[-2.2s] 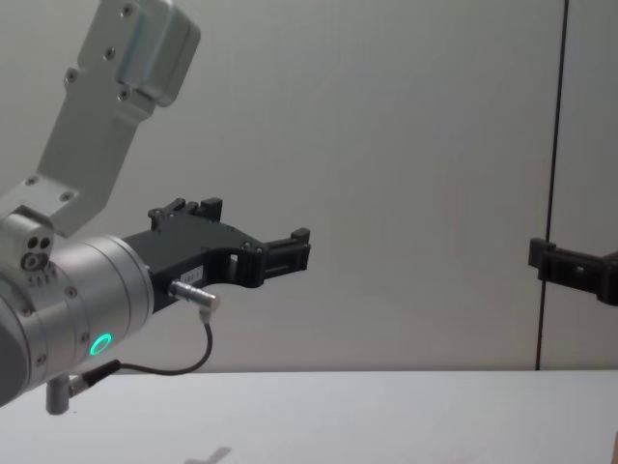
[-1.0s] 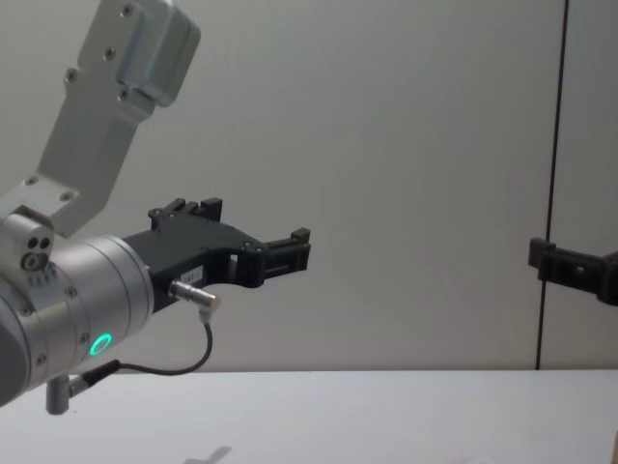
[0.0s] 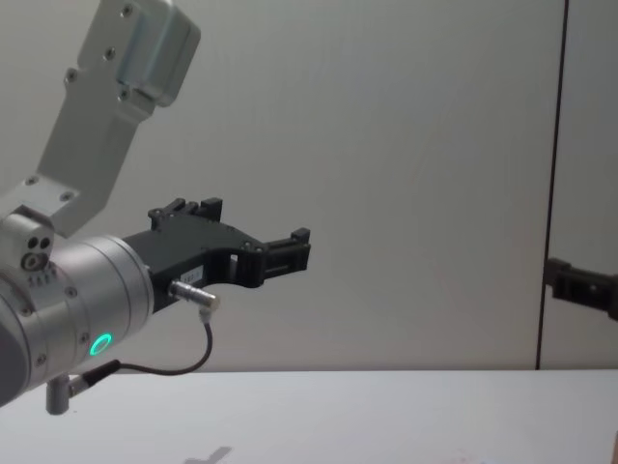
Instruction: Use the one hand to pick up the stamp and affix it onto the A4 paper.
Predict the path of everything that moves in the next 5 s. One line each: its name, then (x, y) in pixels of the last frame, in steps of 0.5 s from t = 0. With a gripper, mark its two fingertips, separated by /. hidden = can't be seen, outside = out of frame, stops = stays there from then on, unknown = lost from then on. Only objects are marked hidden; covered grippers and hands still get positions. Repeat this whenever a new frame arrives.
wooden stamp: (616, 452) (616, 452) (616, 452) hidden hidden hidden hidden (609, 440) (592, 408) (575, 377) (529, 368)
robot's right gripper: (554, 276)/outside (573, 327)/outside (570, 367)/outside (567, 398)/outside (563, 423)/outside (574, 448)/outside (586, 451)/outside (614, 459)/outside outside (596, 373)/(616, 373) (518, 350)/(538, 350)

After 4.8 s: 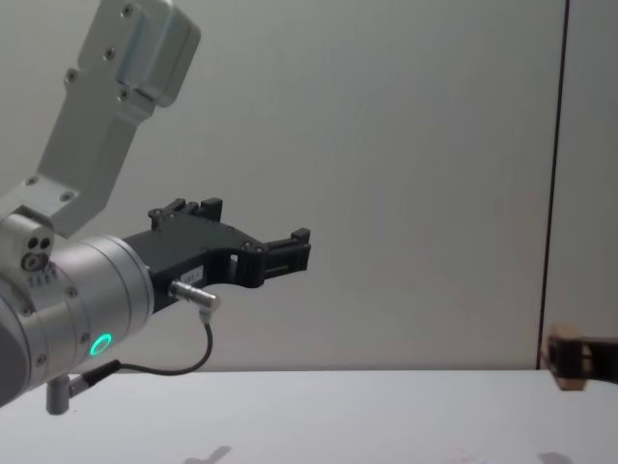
wooden stamp: (565, 358) (475, 385) (430, 448) (413, 462) (403, 462) (394, 461) (431, 393) (502, 400) (581, 444) (609, 449) hidden
robot's right gripper: (550, 347)/(571, 347) (463, 380)/(482, 378) (420, 454)/(439, 450) outside outside outside (420, 391)/(438, 385) (492, 400)/(510, 395) (572, 445)/(591, 439) outside (616, 462)/outside

